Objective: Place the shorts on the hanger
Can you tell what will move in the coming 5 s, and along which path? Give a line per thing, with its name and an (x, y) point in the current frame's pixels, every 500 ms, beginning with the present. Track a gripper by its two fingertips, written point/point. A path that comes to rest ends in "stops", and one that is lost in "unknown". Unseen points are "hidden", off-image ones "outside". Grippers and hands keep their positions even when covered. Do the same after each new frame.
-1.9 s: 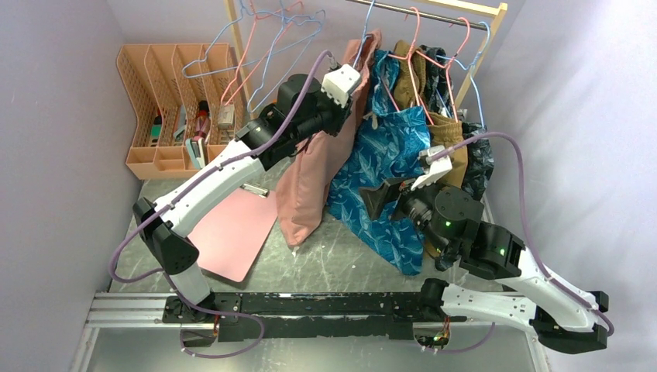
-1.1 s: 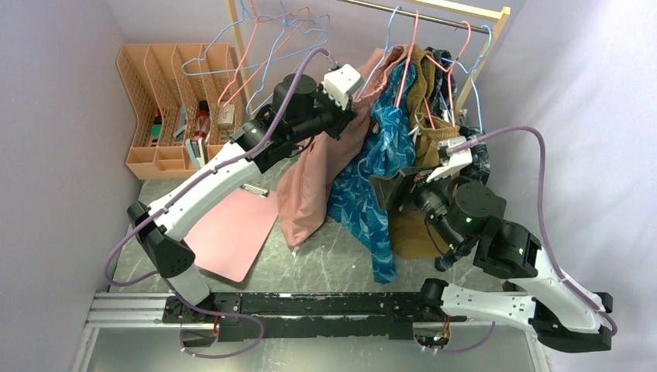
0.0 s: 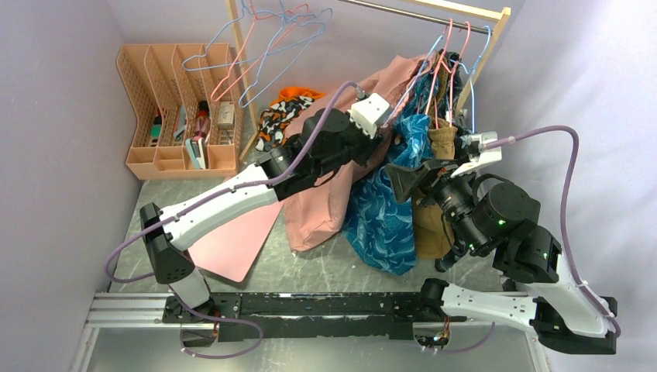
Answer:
pink shorts: (335, 156) (341, 153) (343, 152) (342, 153) (340, 154) (340, 153) (343, 152) (346, 152) (350, 153) stops
light blue wire hanger: (410, 90) (398, 79) (393, 72) (388, 66) (386, 67) (385, 69) (386, 70) stops
blue patterned shorts: (389, 187) (388, 187) (390, 186) (393, 184) (395, 184) (397, 184) (397, 184) stops
robot's left gripper: (383, 139)/(384, 140) (375, 121)/(376, 122) (373, 115)/(374, 115) (367, 107)/(368, 108) (364, 109)/(365, 109) (359, 118)/(383, 135) (322, 143)/(350, 165) (341, 177)/(361, 196) (375, 181)/(376, 182) (375, 190)/(387, 204) (319, 184)/(342, 207)

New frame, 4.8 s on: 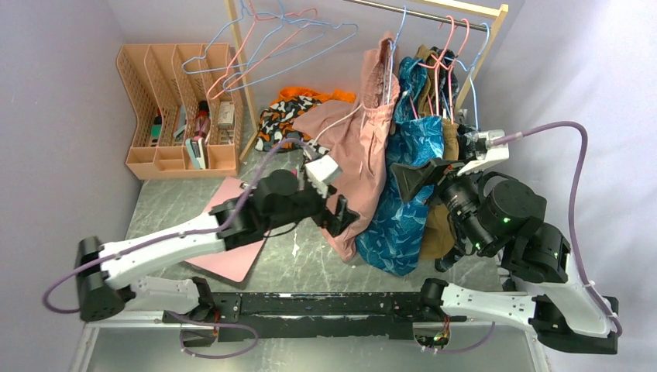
robot's left gripper: (337, 191)/(358, 215) (283, 187)/(310, 207) (259, 192)/(288, 204) (262, 196)/(290, 207) (260, 197)/(289, 211) (255, 197)/(285, 210) (253, 198)/(283, 211) (251, 197)/(282, 210) (233, 188)/(263, 193) (216, 187)/(242, 182) (219, 187)/(245, 184)
robot's right gripper: (393, 163)/(426, 159) (360, 147)/(398, 145) (371, 146)/(401, 148) (385, 143)/(406, 146) (381, 137)/(400, 139) (380, 135)/(391, 136) (395, 133)/(398, 133) (362, 127)/(390, 125) (277, 159)/(301, 145) (301, 178)/(331, 169) (332, 192)/(363, 187)

